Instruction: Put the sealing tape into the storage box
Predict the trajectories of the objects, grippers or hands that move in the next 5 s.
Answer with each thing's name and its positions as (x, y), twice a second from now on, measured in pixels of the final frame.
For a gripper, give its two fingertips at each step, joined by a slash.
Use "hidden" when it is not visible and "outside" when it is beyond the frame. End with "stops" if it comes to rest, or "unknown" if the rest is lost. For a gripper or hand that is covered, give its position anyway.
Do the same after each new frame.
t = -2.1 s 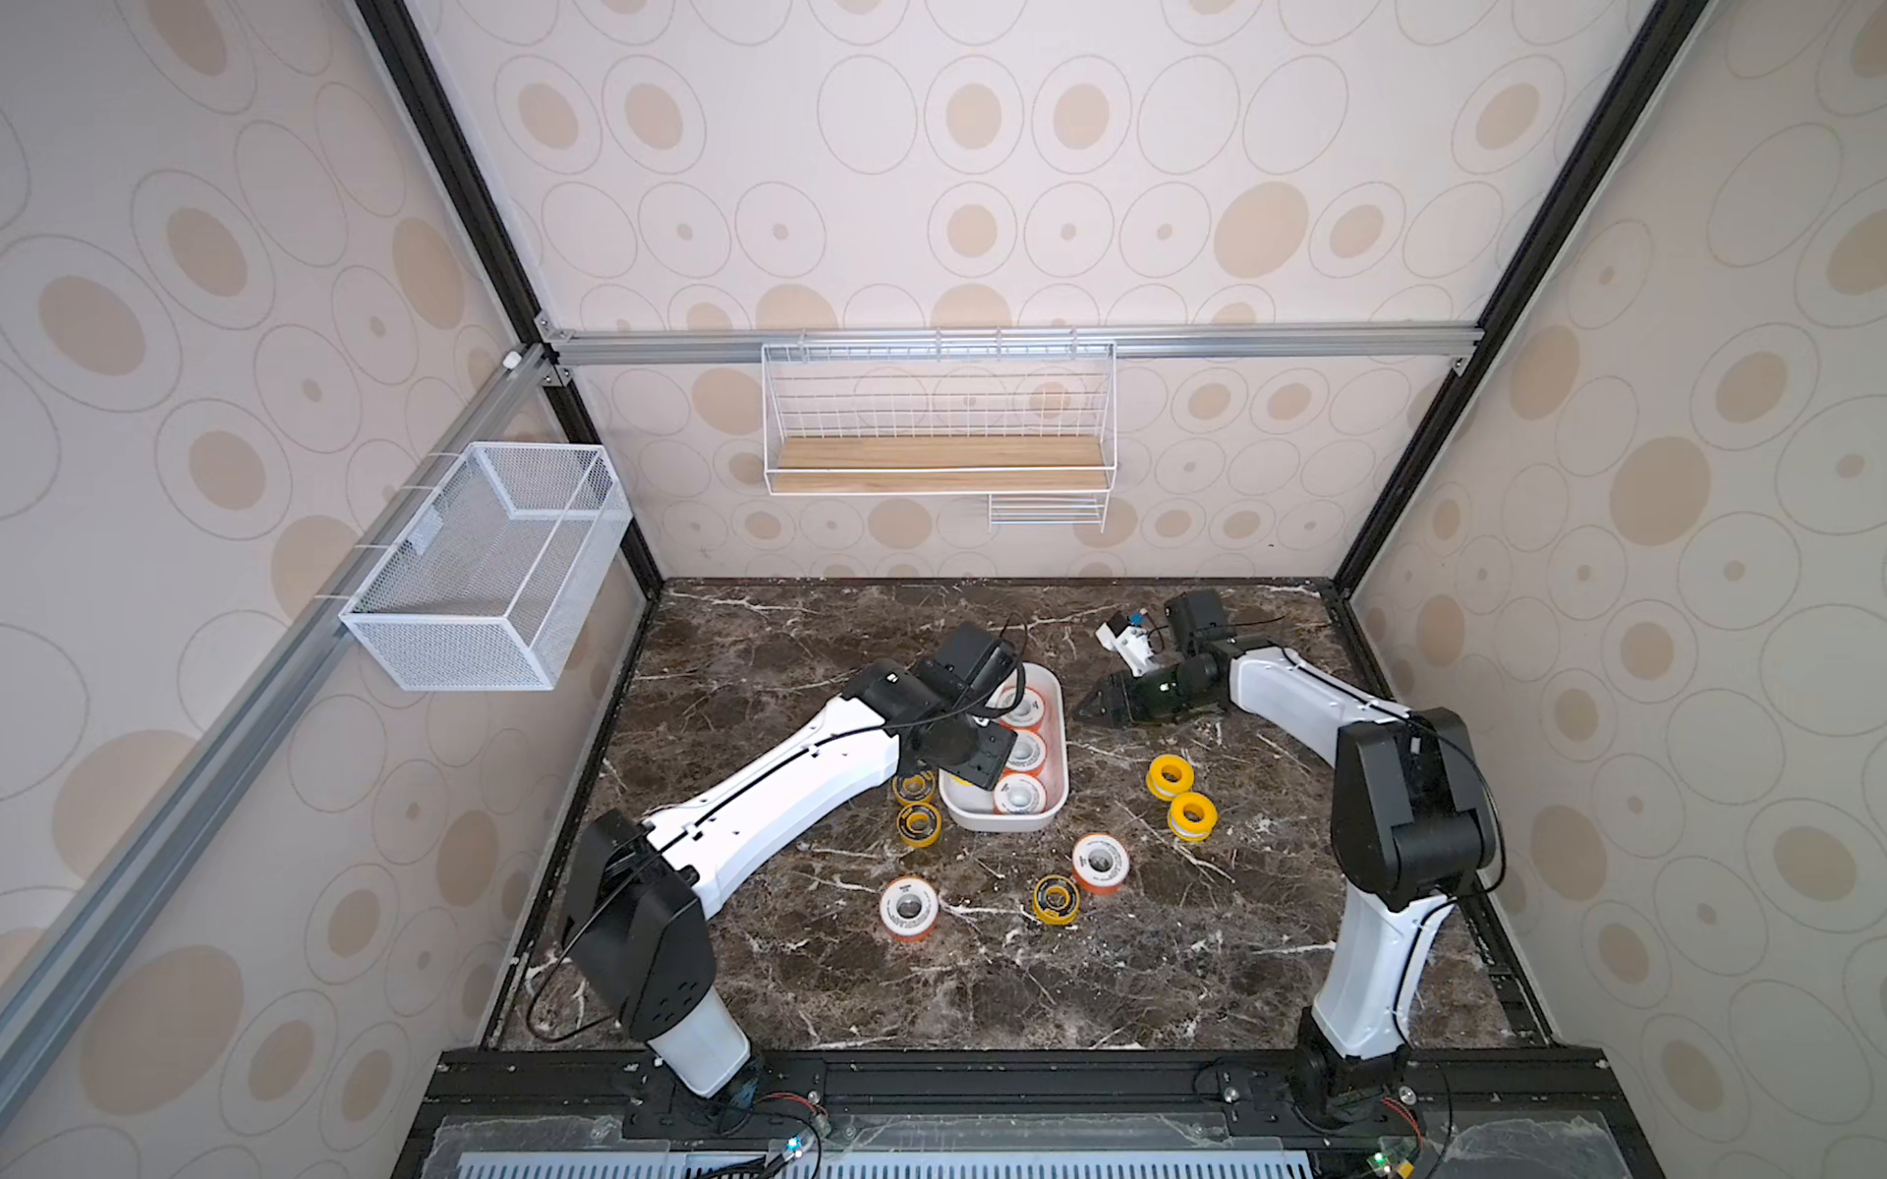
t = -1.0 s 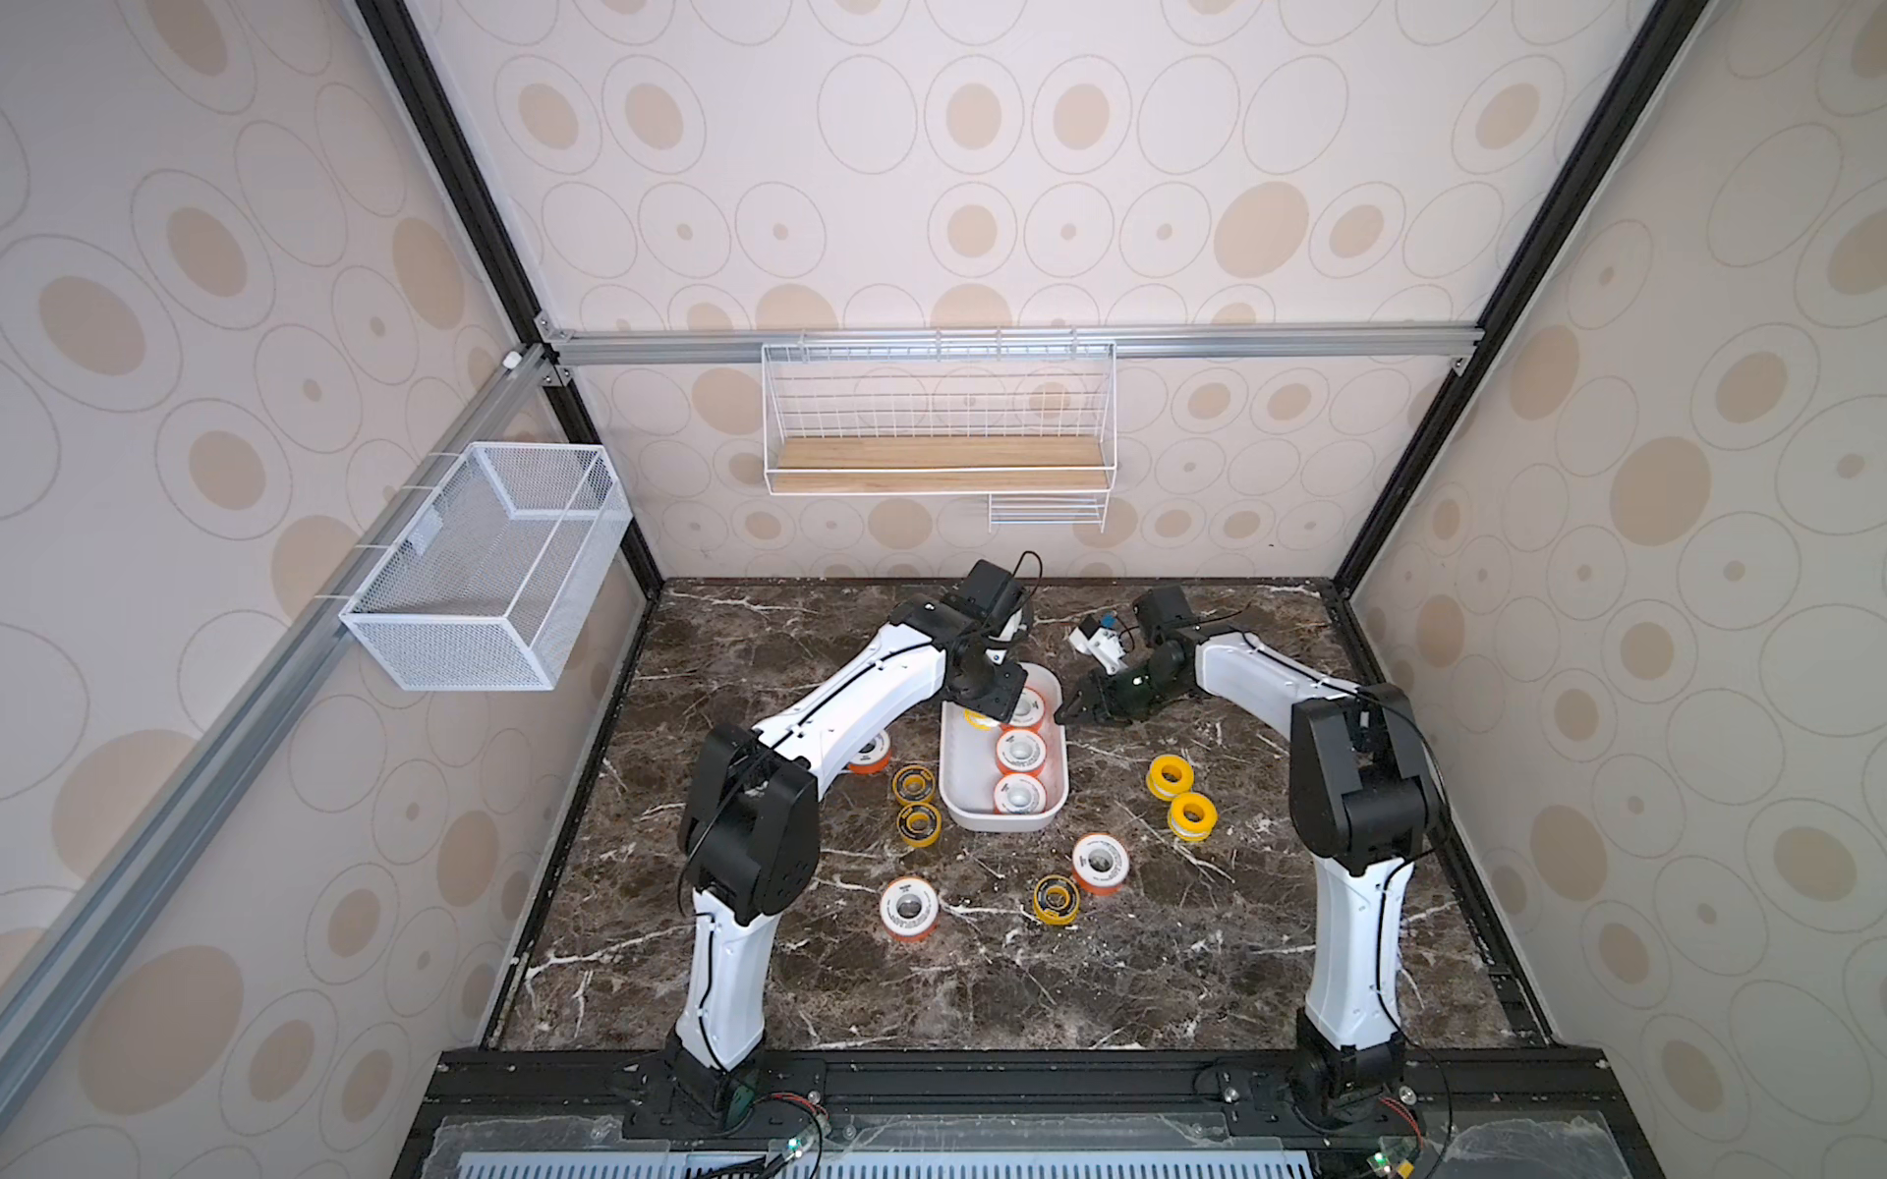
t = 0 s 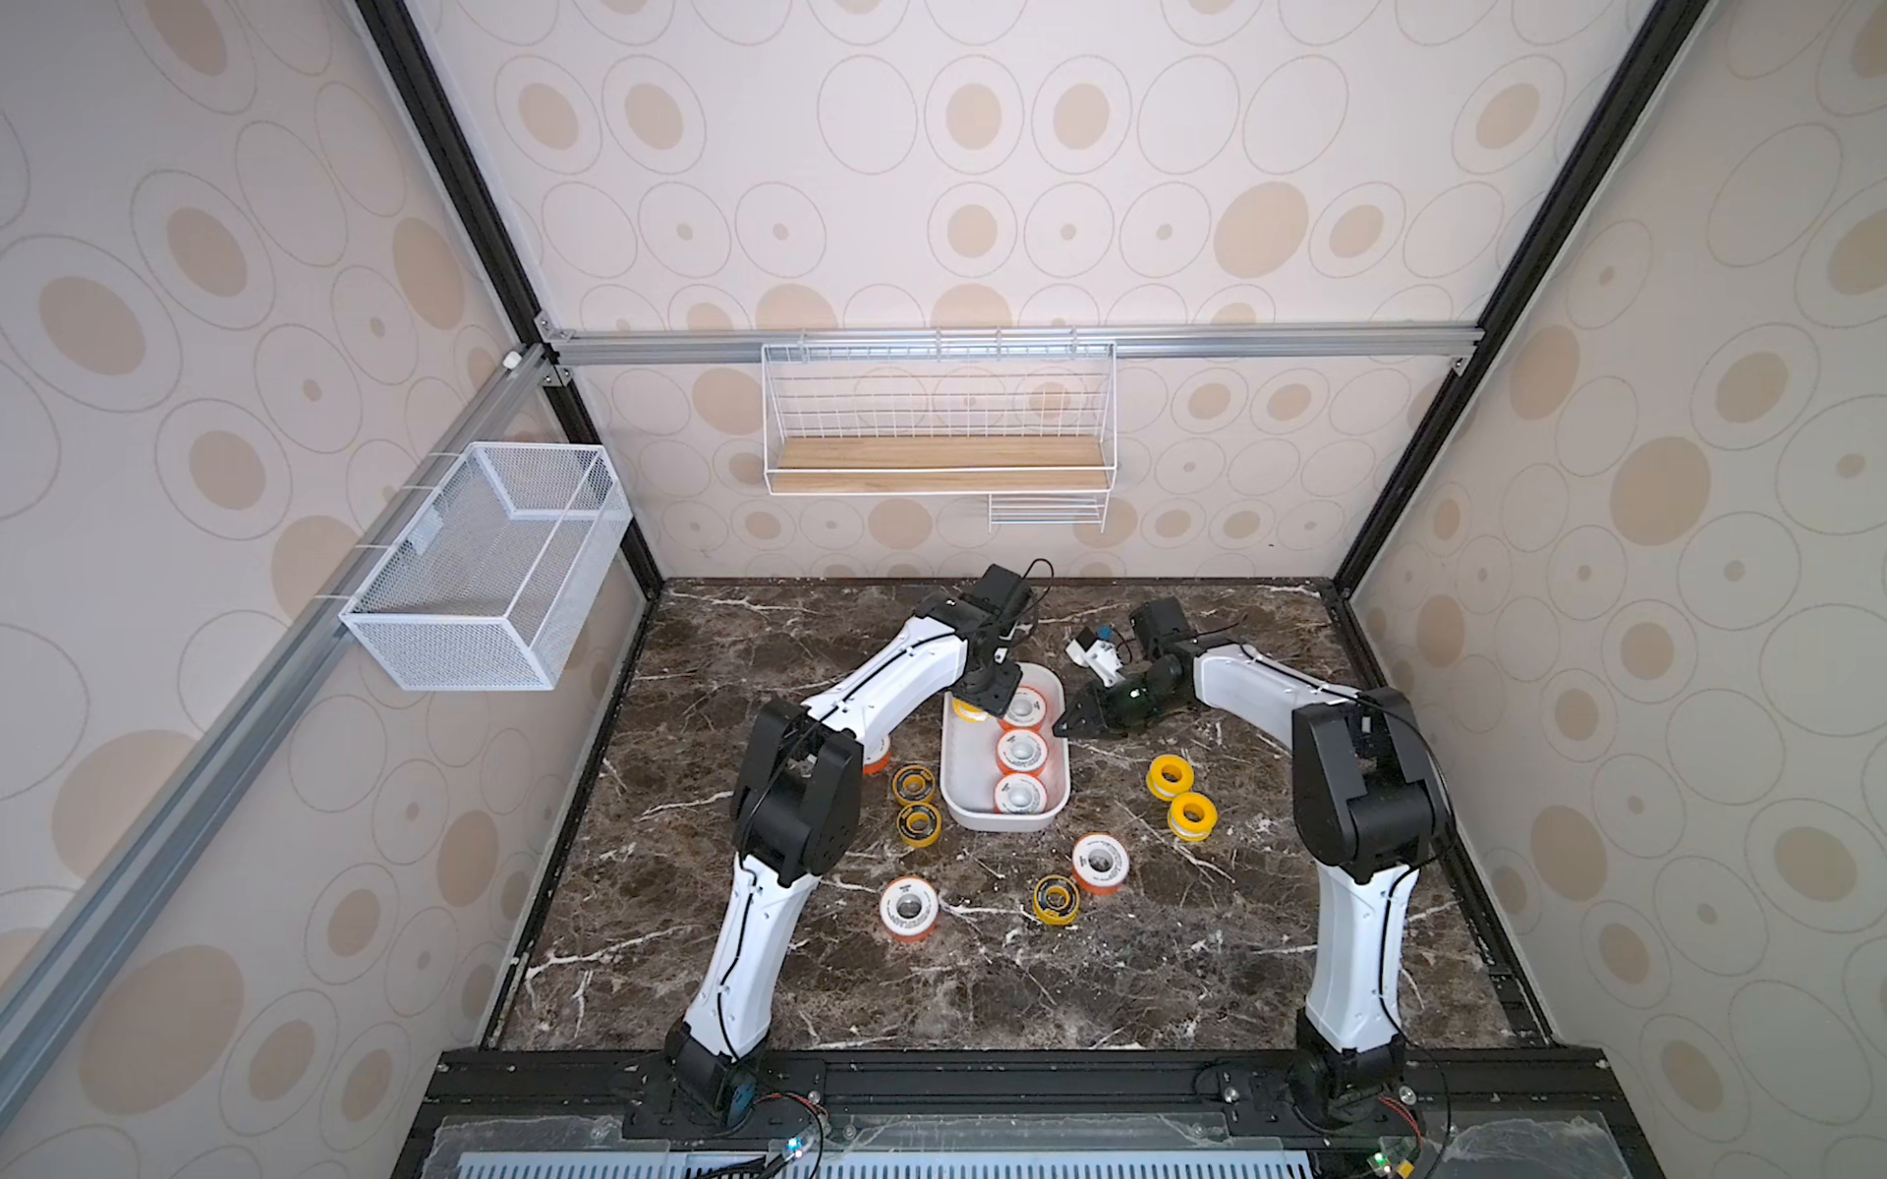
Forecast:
yellow tape roll: (1171, 778) (1171, 778) (1171, 778) (1171, 778) (1171, 778) (1171, 778) (1171, 778) (1171, 778) (1171, 778) (1166, 771) (1121, 737)
robot's left gripper: (958, 685)/(997, 699) (957, 689)/(996, 703) (961, 684)/(1000, 698) (957, 680)/(1001, 696) (912, 677)/(964, 686) (845, 734)/(904, 727) (840, 756)/(899, 747) (840, 756)/(899, 747) (840, 756)/(898, 747) (842, 757)/(900, 747) (894, 772)/(928, 764)
robot's right gripper: (1054, 733)/(1061, 735) (1055, 734)/(1062, 736) (1055, 735)/(1063, 737) (1058, 728)/(1073, 731) (1115, 730)/(1140, 730) (1144, 756)/(1197, 751) (1144, 779)/(1199, 772) (1144, 776)/(1191, 770) (1150, 776)/(1188, 771) (1148, 770)/(1184, 765) (1110, 731)/(1143, 727)

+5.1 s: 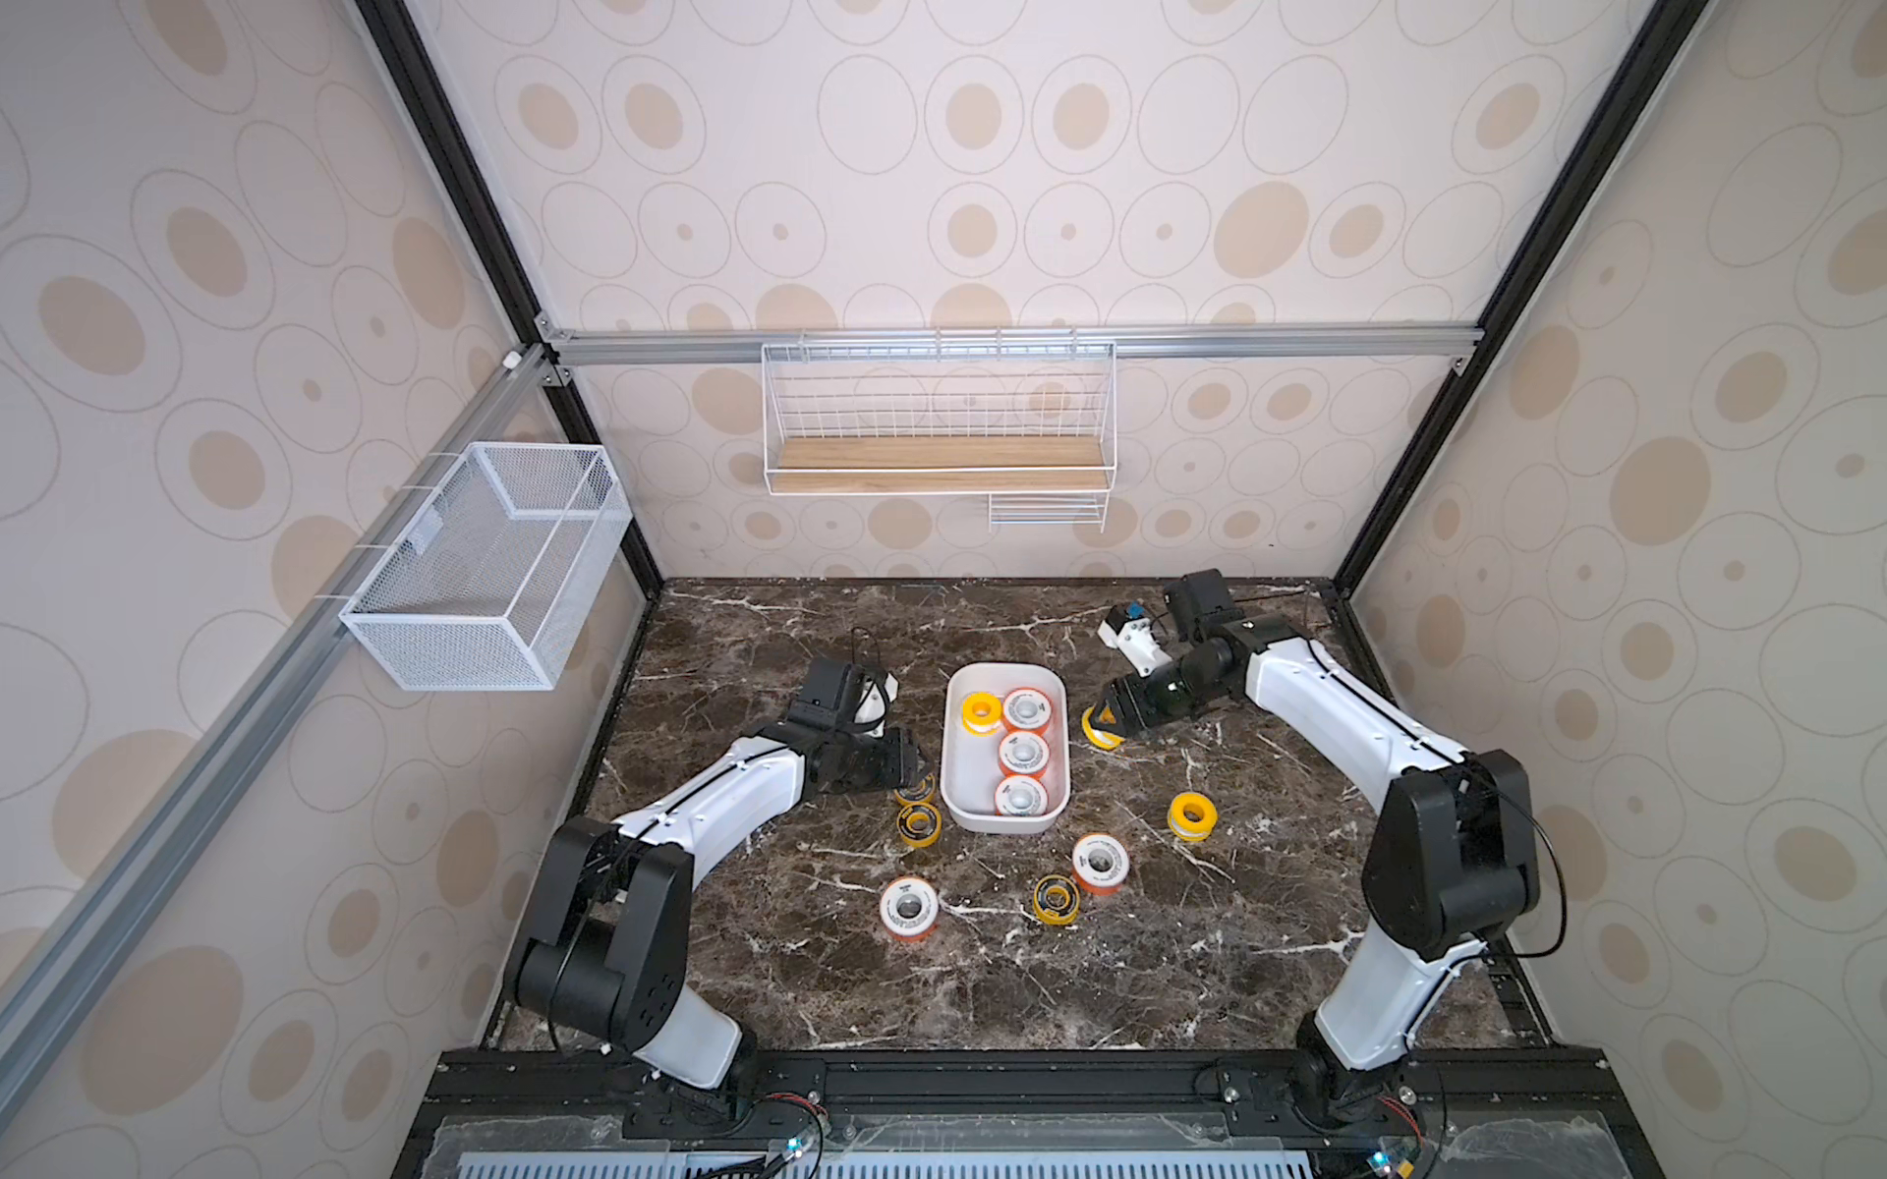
yellow tape roll: (1106, 725) (1041, 719) (1016, 735) (999, 743) (989, 743) stops
robot's left gripper: (903, 771)/(933, 764) (931, 773)/(949, 768) (954, 780)/(963, 777) (952, 782)/(962, 779) (952, 783)/(962, 780) (952, 782)/(962, 779) (947, 785)/(964, 780) (918, 774)/(947, 770) (900, 775)/(934, 772) (878, 775)/(914, 774) (872, 776)/(909, 775)
robot's right gripper: (1090, 721)/(1123, 716) (1025, 718)/(1054, 708) (1000, 738)/(1029, 727) (982, 750)/(1011, 737) (972, 745)/(1001, 732) (969, 748)/(1000, 734) (967, 752)/(1003, 733) (977, 732)/(1014, 713) (1070, 735)/(1109, 728) (1144, 781)/(1196, 779) (1160, 798)/(1219, 794)

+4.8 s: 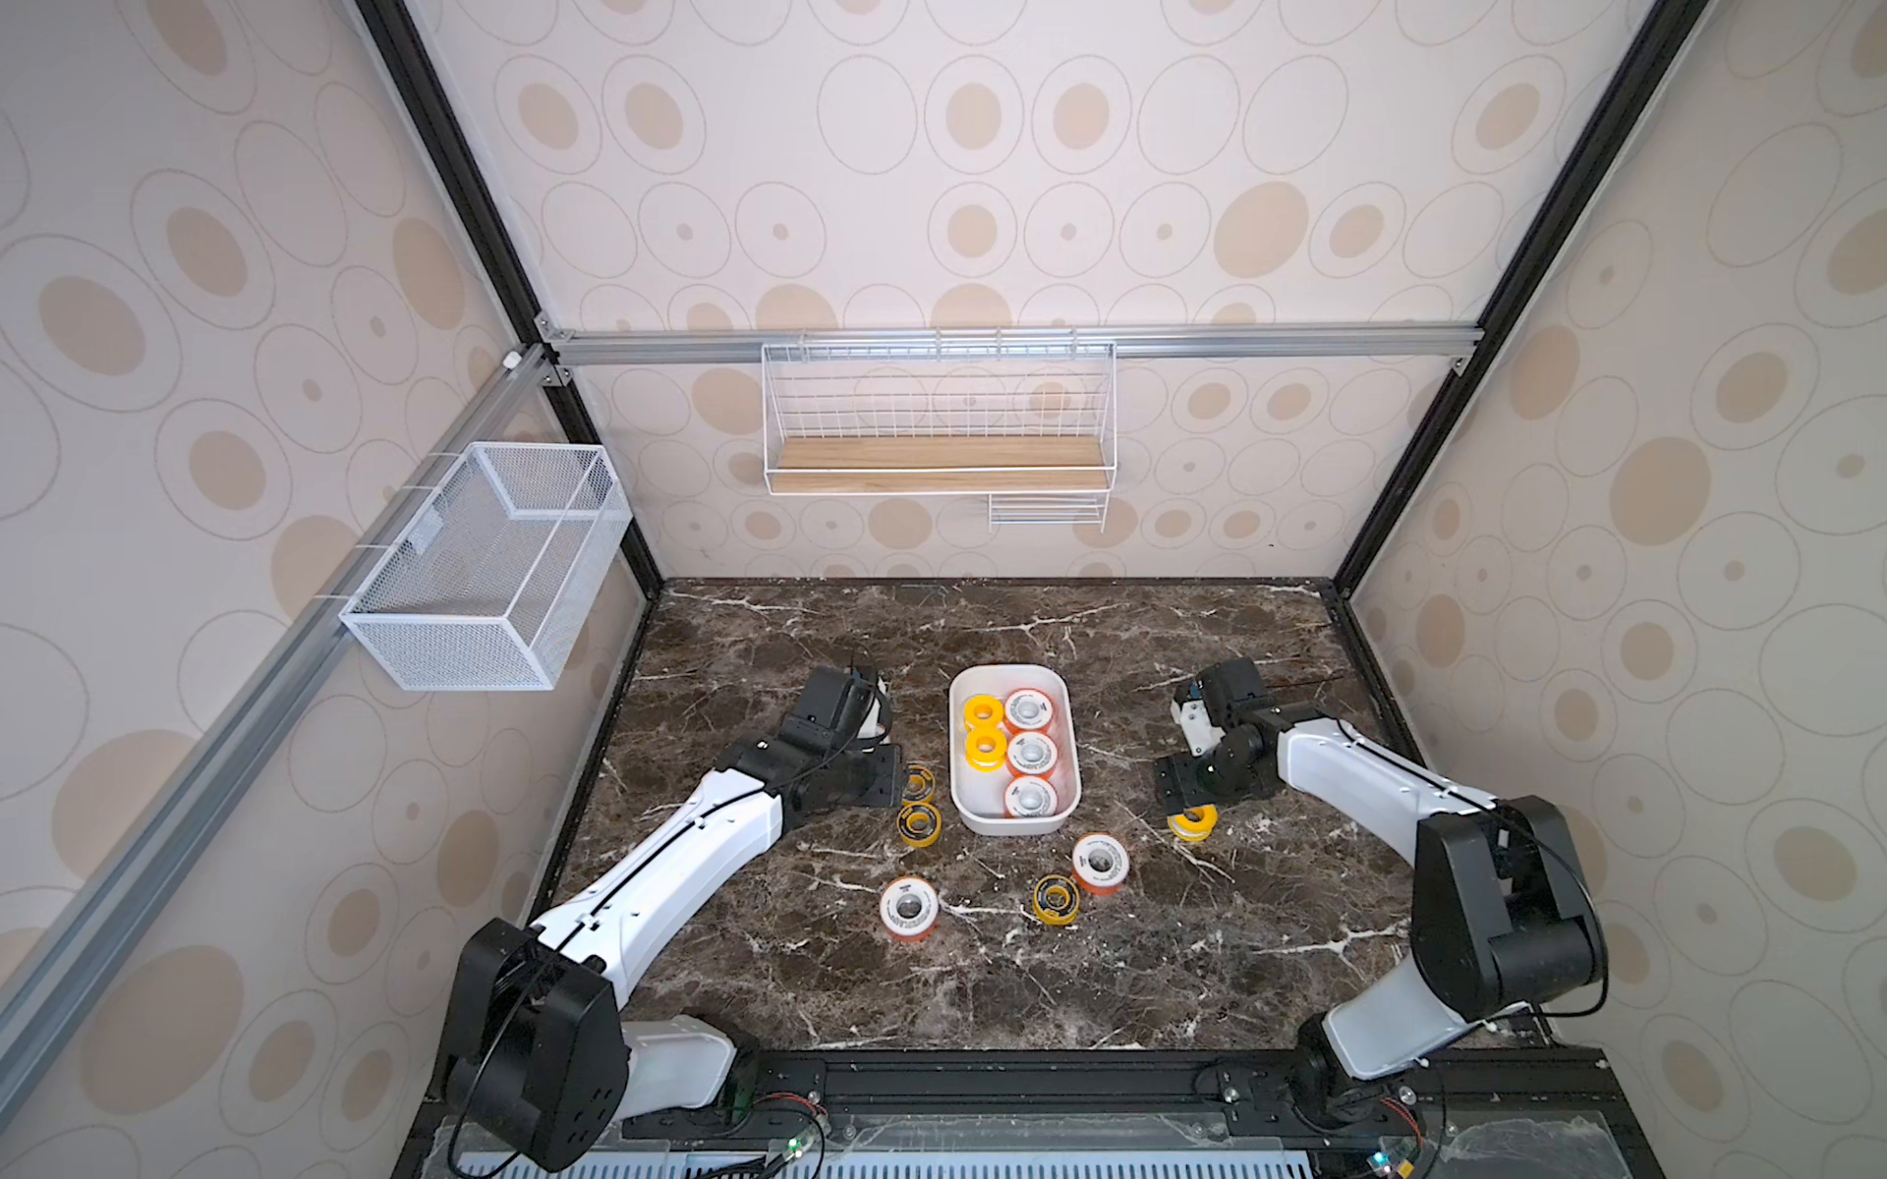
yellow tape roll: (1191, 816) (1191, 816) (1191, 816) (1186, 814) (1144, 781) (1072, 764) (1026, 770) (1007, 779) (999, 784) stops
robot's left gripper: (874, 776)/(910, 776) (872, 776)/(909, 775) (871, 776)/(909, 775) (894, 775)/(929, 774) (933, 783)/(957, 780) (959, 781)/(970, 779) stops
robot's right gripper: (1158, 794)/(1218, 791) (1161, 810)/(1217, 806) (1166, 818)/(1213, 815) (1165, 813)/(1205, 811) (1127, 780)/(1162, 780) (1049, 751)/(1078, 744) (1004, 773)/(1034, 761) (986, 787)/(1016, 770) stops

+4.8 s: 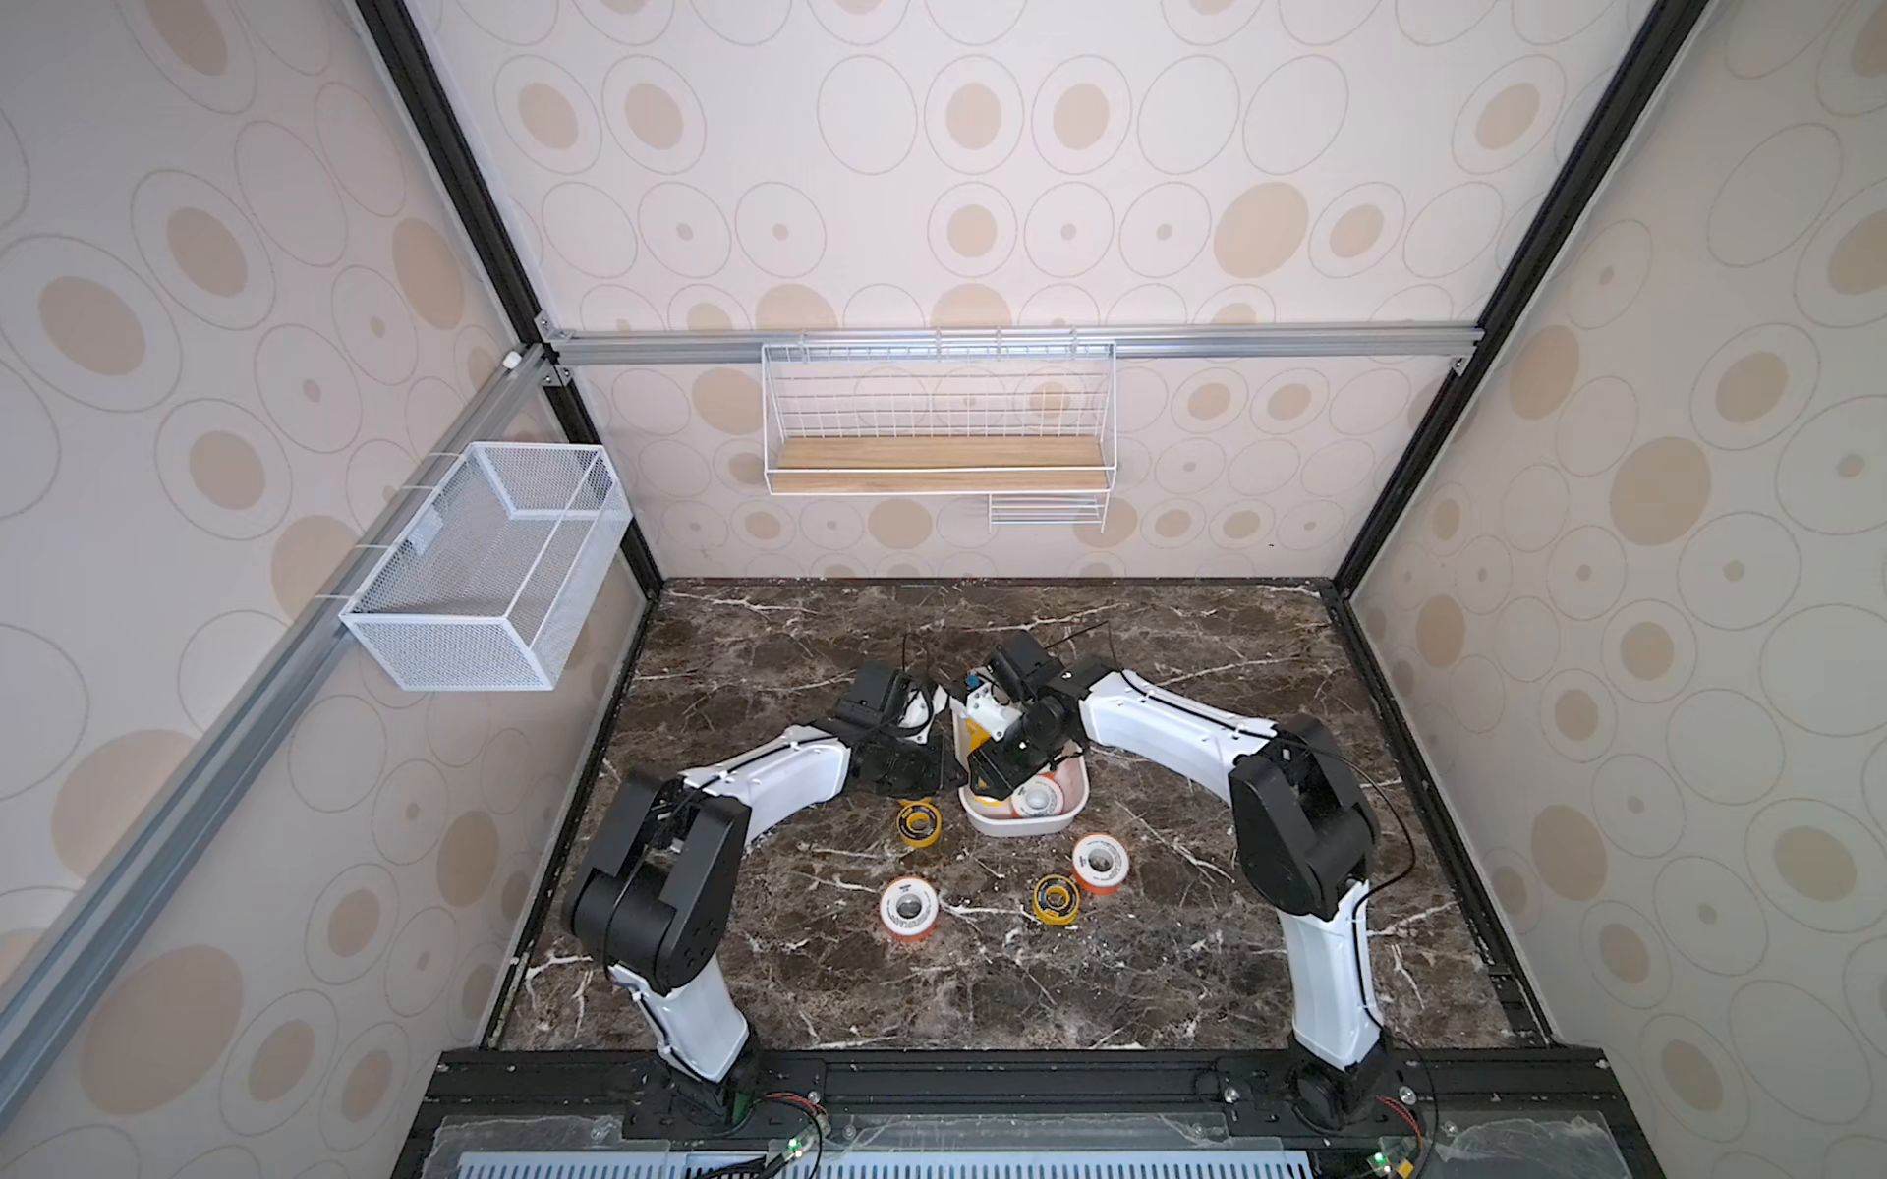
robot's left gripper: (960, 781)/(969, 780) (960, 782)/(969, 780) (959, 782)/(970, 780) (938, 768)/(966, 763) (883, 773)/(918, 770) (838, 852)/(884, 845) (843, 901)/(894, 892) (864, 901)/(903, 896) (876, 910)/(907, 909) (869, 906)/(893, 906) (868, 893)/(887, 894)
robot's right gripper: (974, 790)/(1003, 773) (972, 792)/(1002, 774) (972, 796)/(1009, 774) (1002, 768)/(1042, 750) (1101, 765)/(1142, 760) (1112, 783)/(1152, 779) (1111, 779)/(1151, 775) (1110, 782)/(1150, 779) (1110, 783)/(1149, 780) (1105, 790)/(1143, 788) (1092, 794)/(1124, 794)

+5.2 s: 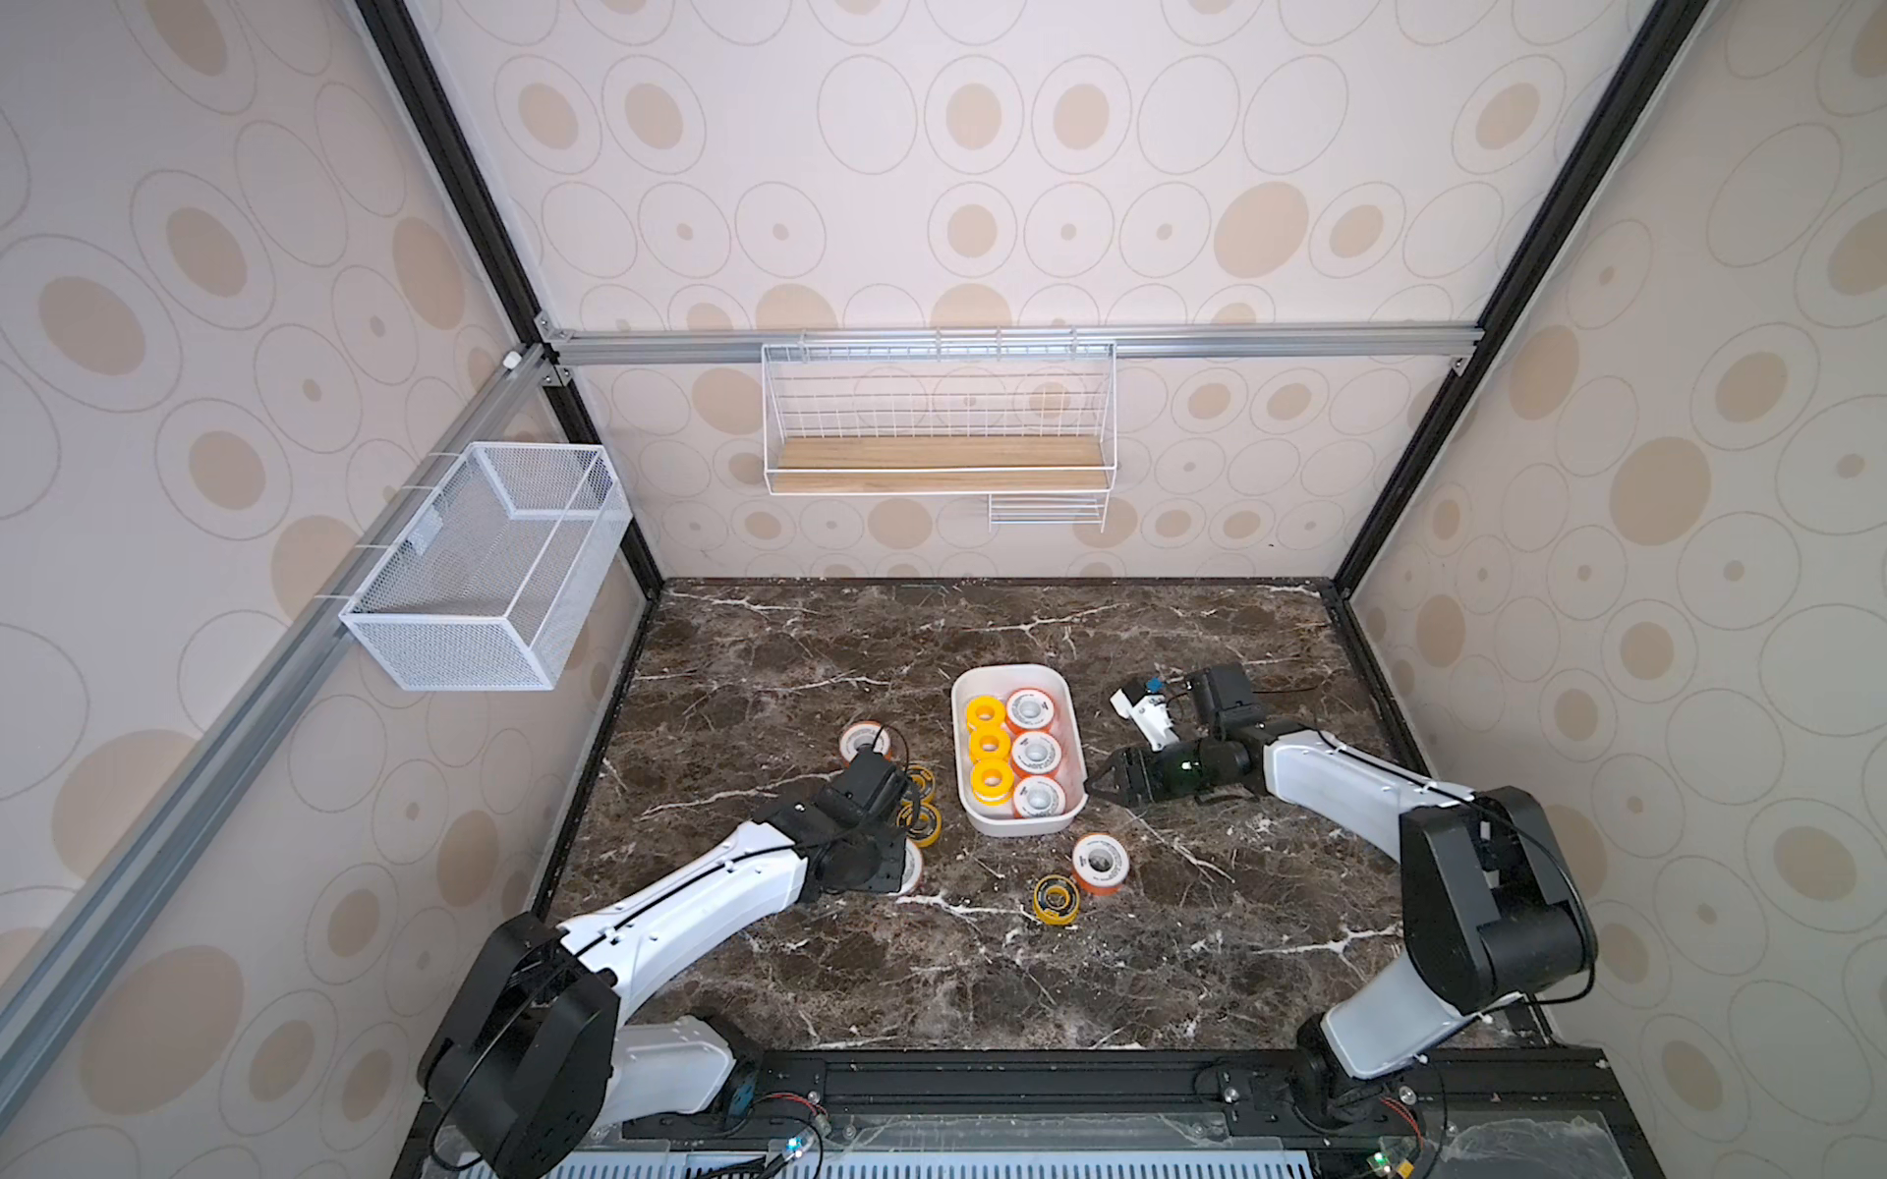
orange and white tape roll: (893, 867) (935, 781) (997, 728) (1023, 710) stops
robot's left gripper: (872, 865)/(891, 865) (916, 778)/(934, 779) (977, 727)/(994, 727) (1001, 711)/(1018, 711) (1003, 711)/(1019, 711) (1008, 705)/(1024, 704) (1007, 700)/(1029, 698) (1004, 697)/(1032, 695) (964, 696)/(997, 695) (879, 761)/(915, 761) (859, 791)/(895, 790)
robot's right gripper: (1087, 785)/(1115, 786) (1079, 776)/(1096, 778) (1075, 777)/(1090, 779) (1072, 782)/(1087, 784) (1066, 788)/(1081, 790) (1063, 790)/(1078, 790) (1064, 792)/(1079, 793) (1070, 788)/(1089, 787) (1103, 793)/(1129, 788) (1110, 845)/(1144, 836) (1108, 856)/(1141, 846)

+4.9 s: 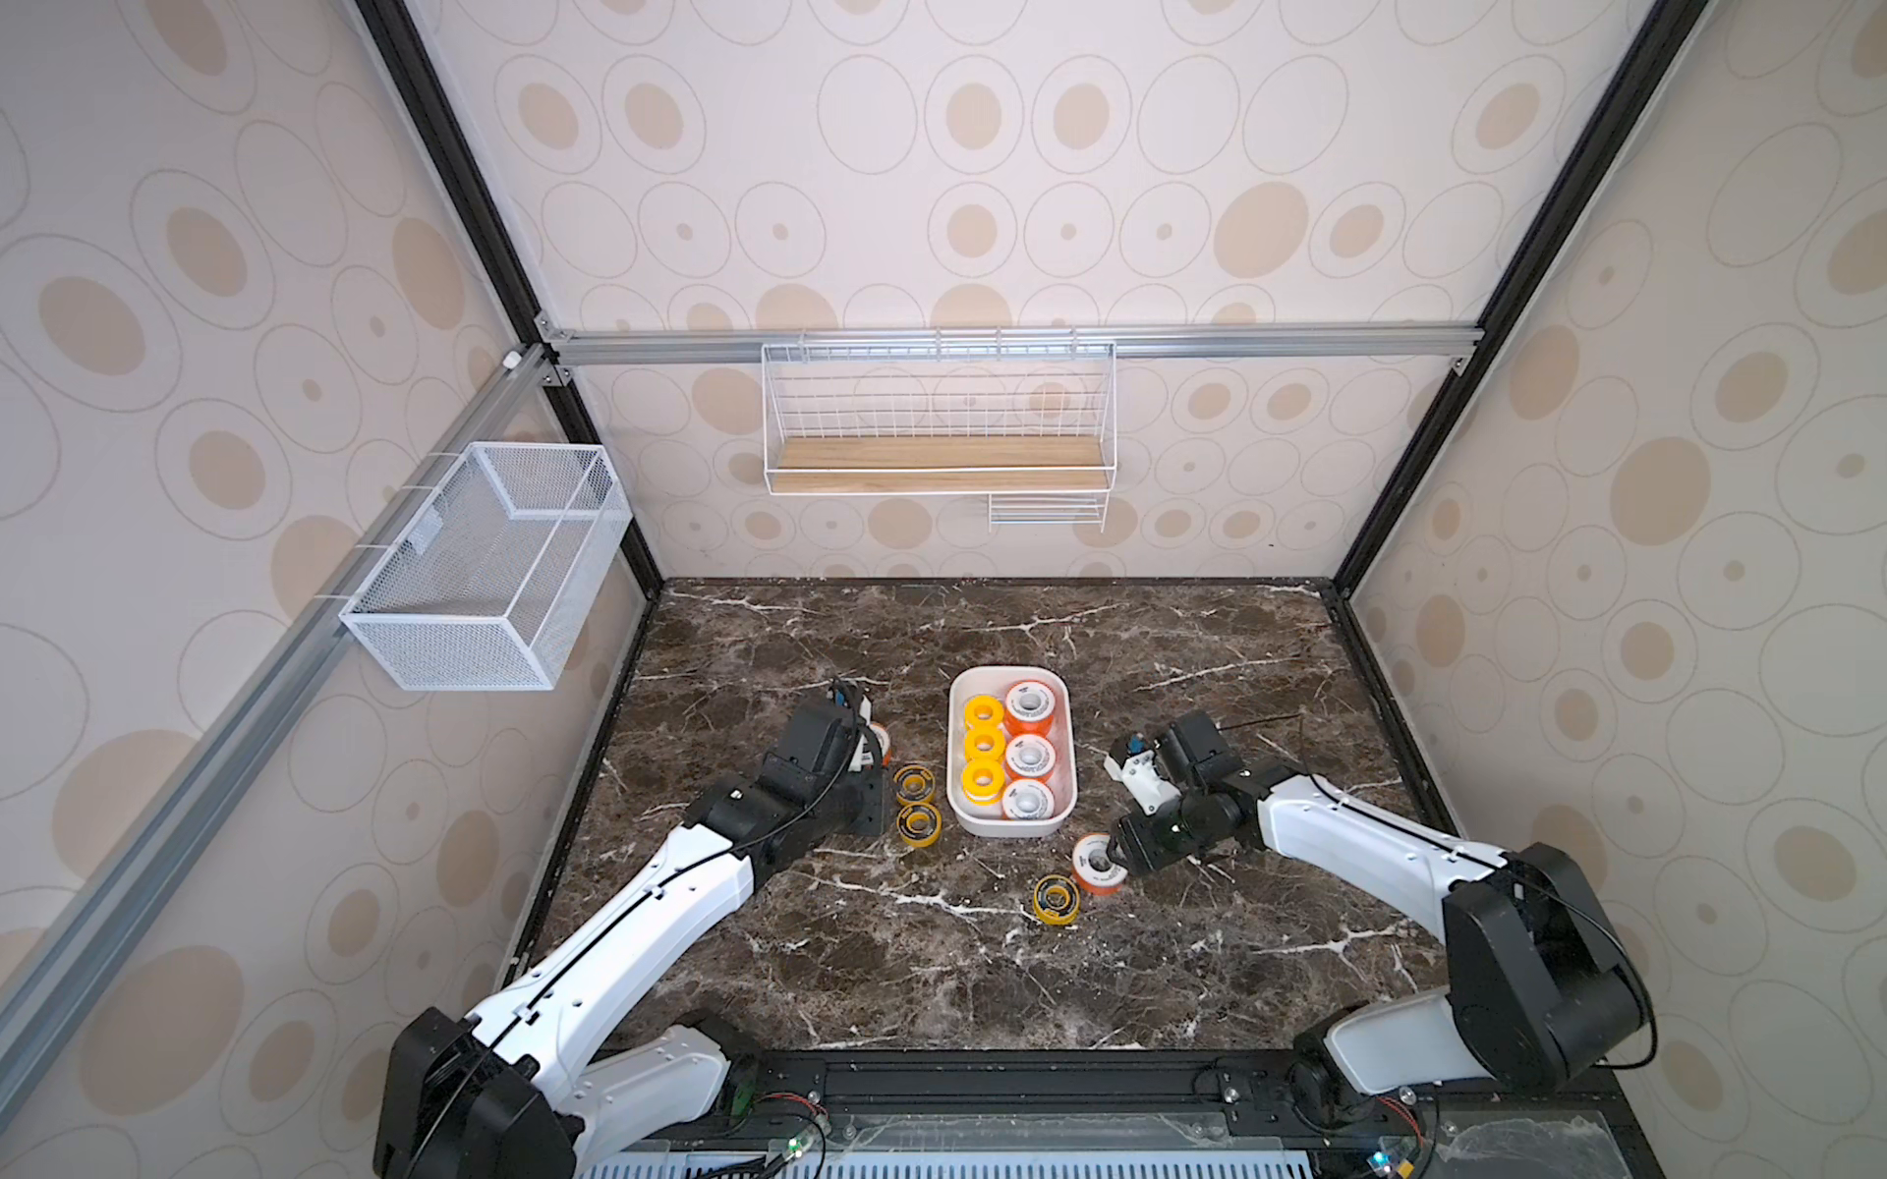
robot's left gripper: (859, 791)/(895, 790) (858, 790)/(894, 790) (858, 790)/(893, 790) (858, 791)/(894, 791) (870, 794)/(906, 794) (918, 797)/(947, 794) (947, 779)/(962, 777) (946, 778)/(961, 776) (940, 778)/(961, 776) (924, 768)/(948, 767) (922, 772)/(946, 770)
robot's right gripper: (1109, 854)/(1143, 844) (1082, 876)/(1110, 863) (1075, 880)/(1104, 866) (1093, 874)/(1119, 862) (1096, 869)/(1114, 860) (1085, 846)/(1102, 840) (1067, 803)/(1083, 796) (1044, 775)/(1060, 769) (1092, 841)/(1115, 830) (1090, 866)/(1116, 854) (1092, 879)/(1116, 866)

